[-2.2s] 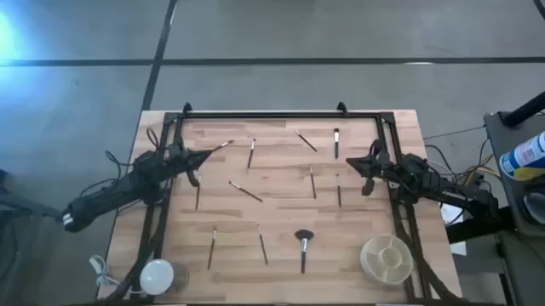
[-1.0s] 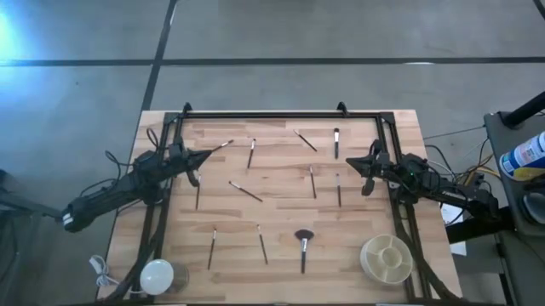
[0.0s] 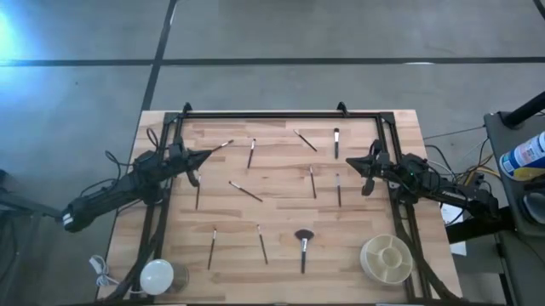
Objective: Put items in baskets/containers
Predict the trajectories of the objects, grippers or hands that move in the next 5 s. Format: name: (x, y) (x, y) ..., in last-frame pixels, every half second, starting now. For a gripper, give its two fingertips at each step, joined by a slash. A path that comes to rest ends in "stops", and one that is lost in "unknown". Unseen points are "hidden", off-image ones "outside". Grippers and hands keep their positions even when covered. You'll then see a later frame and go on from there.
slim makeup brush with brown bristles: (216, 149) (216, 149) (216, 149) (216, 149) (216, 149) (216, 149) (216, 149) (216, 149) (224, 150) (238, 151) (252, 153)
robot's left gripper: (212, 154)/(212, 154) (212, 154)/(212, 154) (211, 150)/(211, 150) (209, 146)/(209, 146) (223, 146)/(223, 146) (233, 143)/(236, 146) (231, 139)/(234, 144) (227, 139)/(231, 144) (230, 142)/(230, 142) (243, 126)/(243, 126) (255, 139)/(255, 139)

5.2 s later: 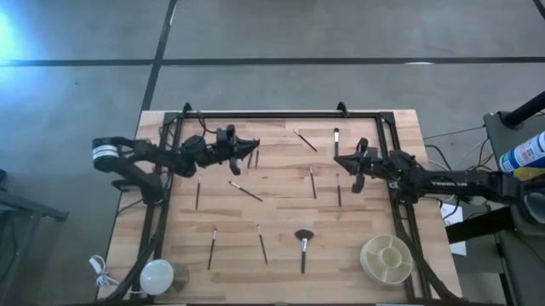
slim makeup brush with brown bristles: (257, 154) (272, 161) (277, 165) (277, 165) (277, 165) (298, 175) (328, 195) (360, 218) (372, 232) (371, 239) (371, 244)
robot's left gripper: (260, 143)/(260, 143) (276, 151)/(276, 151) (278, 155)/(278, 155) stops
robot's right gripper: (334, 158)/(334, 158) (318, 165)/(319, 162) (285, 168)/(285, 160) (273, 162)/(274, 156) (274, 161)/(274, 160) (292, 171)/(292, 171) (335, 192)/(335, 191) (363, 213)/(363, 213) (365, 228)/(365, 228) (363, 234)/(364, 233) (365, 236)/(365, 234)

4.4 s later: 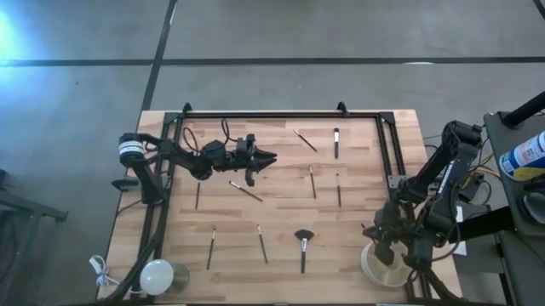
slim makeup brush with brown bristles: (370, 238) (371, 243) (372, 248) (372, 252) (371, 254) stops
robot's left gripper: (277, 156)/(277, 159) (278, 155)/(278, 159) (278, 156)/(278, 159) (278, 156)/(278, 159) (278, 156)/(278, 159) (278, 158)/(278, 161) (267, 155)/(267, 155) (263, 155)/(263, 155) (264, 163)/(264, 163) (269, 164)/(269, 164) (270, 165)/(270, 165)
robot's right gripper: (364, 233)/(364, 232) (364, 236)/(364, 233) (365, 244)/(365, 243) (366, 246)/(366, 246) (366, 248)/(366, 243) (344, 211)/(344, 210) (313, 179)/(313, 179) (304, 190)/(304, 189) (302, 232)/(304, 226) (305, 234)/(305, 232) (309, 221)/(309, 221)

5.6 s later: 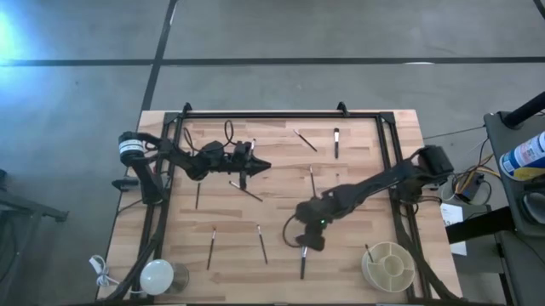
black fan makeup brush: (304, 255) (304, 256) (306, 251) (304, 222) (298, 193) (291, 178) (286, 174) (284, 173) (281, 171) (275, 170) (269, 169)
robot's left gripper: (271, 165)/(271, 166) (272, 165)/(272, 168) (272, 165)/(272, 169) (273, 165)/(274, 168) (277, 173)/(277, 176) (285, 178)/(286, 182) (288, 171)/(289, 175) (290, 165)/(291, 169) (290, 166)/(290, 168) (276, 162)/(275, 163) (274, 166)/(274, 168)
robot's right gripper: (305, 235)/(306, 231) (303, 242)/(303, 234) (307, 239)/(306, 236) (305, 209)/(305, 209) (300, 176)/(300, 176) (292, 173)/(292, 172) (287, 169)/(287, 169) (285, 167)/(285, 167) (285, 168)/(285, 168) (294, 177)/(294, 175) (275, 178)/(276, 171)

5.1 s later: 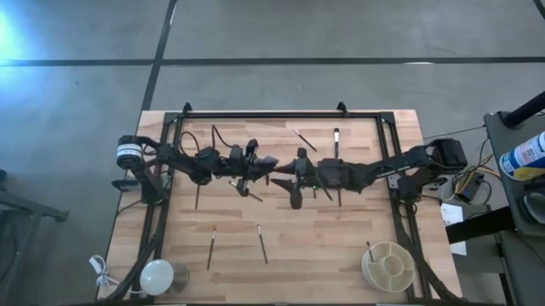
black fan makeup brush: (267, 169) (267, 169) (276, 180) (298, 195) (319, 210) (355, 227) (374, 241) (372, 247) (372, 250) (373, 254) (373, 258)
robot's left gripper: (275, 166)/(274, 168) (274, 166)/(274, 168) (274, 162)/(272, 170) (283, 173)/(280, 182) (281, 174)/(279, 182) (282, 175)/(279, 183) (283, 175)/(280, 184) (283, 176)/(281, 184) (283, 176)/(281, 184) (279, 169)/(279, 170) (271, 161)/(271, 161)
robot's right gripper: (271, 178)/(273, 169) (263, 174)/(265, 168) (276, 185)/(276, 183) (282, 192)/(282, 190) (306, 204)/(307, 202) (353, 230)/(353, 228) (372, 245)/(372, 243) (372, 252)/(371, 247) (373, 250)/(372, 249) (343, 217)/(343, 217) (311, 174)/(311, 174)

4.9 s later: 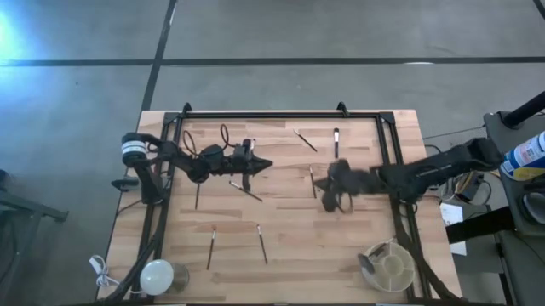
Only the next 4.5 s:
fine-tipped black makeup brush: (306, 140) (306, 140) (306, 140) (307, 141) (308, 143) (317, 151) (333, 168) (353, 193) (371, 235) (375, 251)
robot's right gripper: (313, 182)/(313, 182) (301, 148)/(302, 147) (297, 134)/(300, 132) (296, 134)/(297, 133) (297, 136)/(297, 136) (308, 140)/(308, 140) (329, 159)/(330, 159) (351, 183)/(351, 183) (368, 226)/(368, 225) (370, 243)/(370, 243)

